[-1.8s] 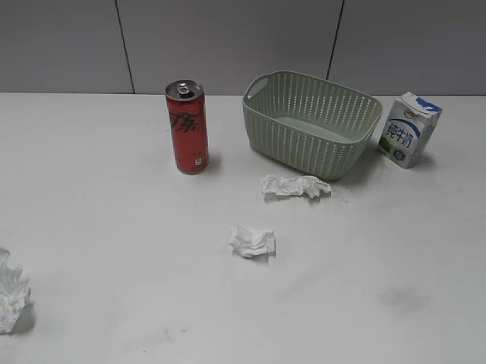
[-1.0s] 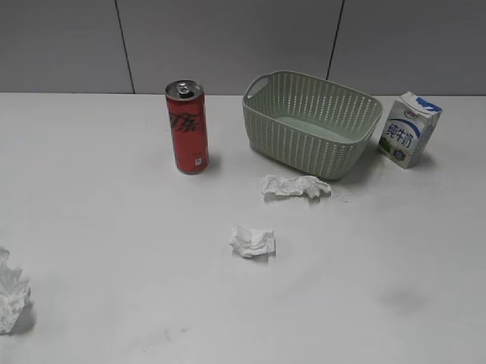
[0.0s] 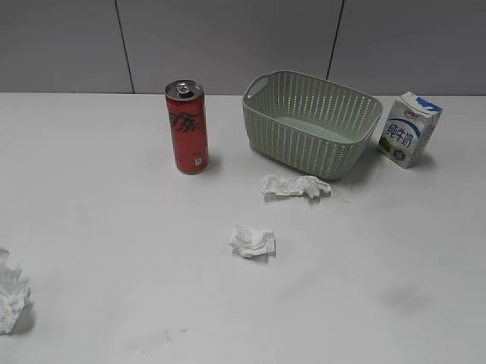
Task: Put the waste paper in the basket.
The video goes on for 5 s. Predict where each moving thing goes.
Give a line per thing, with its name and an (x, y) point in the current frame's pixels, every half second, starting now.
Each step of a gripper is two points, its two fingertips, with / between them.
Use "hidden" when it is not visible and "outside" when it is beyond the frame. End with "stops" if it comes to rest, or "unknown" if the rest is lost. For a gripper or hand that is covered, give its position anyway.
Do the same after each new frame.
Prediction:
large crumpled white tissue: (9, 292) (9, 292) (9, 292) (9, 292) (6, 288) (10, 263) (138, 147) (248, 57) (264, 81) (281, 106) (291, 121)
robot's left gripper: outside outside outside outside/(36, 290) (9, 293)/(52, 300) (35, 281)/(37, 281) (160, 122)/(161, 122) (315, 68)/(316, 68) (329, 96)/(351, 101) (322, 56)/(360, 63) (207, 22)/(247, 41)

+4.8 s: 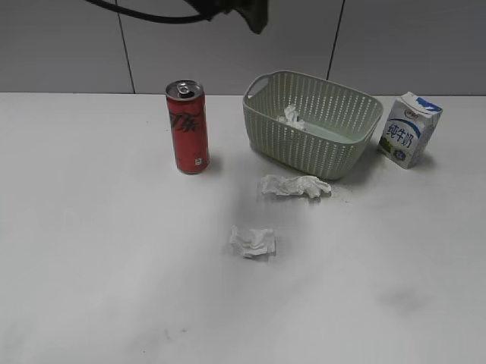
long crumpled white tissue: (295, 187) (295, 187) (295, 187) (295, 187) (296, 187) (296, 187) (297, 188) (298, 180) (299, 158) (311, 76) (317, 87)
robot's left gripper: (254, 20)/(293, 37) (72, 55)/(115, 69) outside outside stops
robot's right gripper: outside outside (431, 177)/(445, 140) (313, 168)/(311, 133) (293, 201)/(279, 170) (294, 207)/(282, 178) (285, 198)/(275, 169) (284, 200)/(281, 189) (278, 158)/(278, 158) (314, 44)/(314, 44) (312, 64)/(325, 58)

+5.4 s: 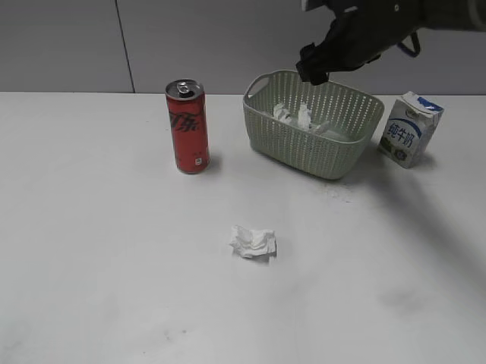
small crumpled white tissue: (252, 242) (252, 242) (252, 242) (252, 242) (252, 242) (251, 241) (248, 240) hidden hidden hidden (343, 138)
robot's left gripper: outside outside (20, 131)/(56, 152) (213, 176)/(233, 211) (254, 214)/(271, 250) (269, 242)/(285, 281) (272, 240)/(285, 277) (283, 244)/(284, 247) (391, 54)/(392, 55) (384, 86)/(392, 93) (370, 43)/(407, 68)
robot's right gripper: (309, 72)/(345, 57) (404, 97)/(445, 87) outside outside outside stops

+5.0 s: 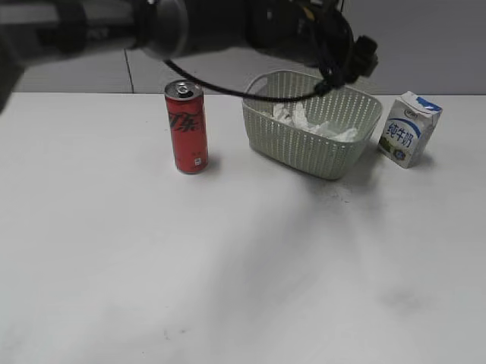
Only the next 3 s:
robot's left gripper: (370, 43)/(407, 68) outside (42, 4)/(83, 8) outside outside outside outside

